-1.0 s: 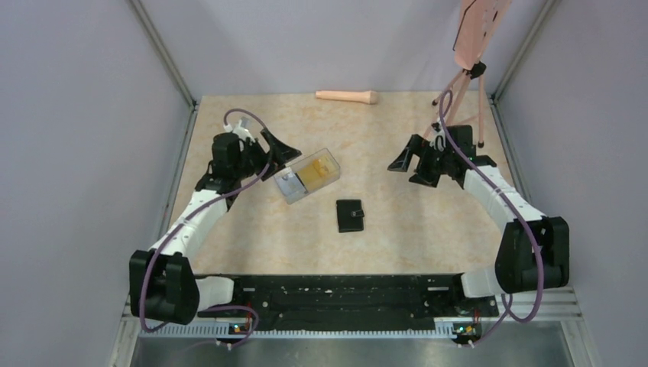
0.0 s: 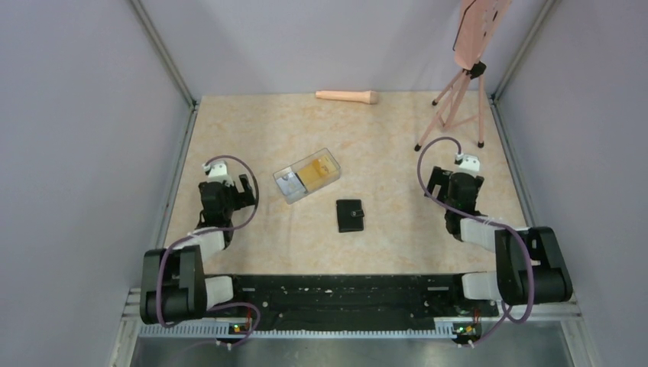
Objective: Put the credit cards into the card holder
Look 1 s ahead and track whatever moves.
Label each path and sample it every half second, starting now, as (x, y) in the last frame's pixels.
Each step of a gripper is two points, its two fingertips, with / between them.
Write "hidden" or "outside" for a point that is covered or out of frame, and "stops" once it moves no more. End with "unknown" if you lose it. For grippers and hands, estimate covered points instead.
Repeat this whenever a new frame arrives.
robot's left gripper: (224, 192)/(250, 188) (227, 177)/(252, 175) (227, 177)/(252, 175)
robot's right gripper: (434, 182)/(462, 188) (437, 169)/(466, 173) (437, 167)/(466, 171)

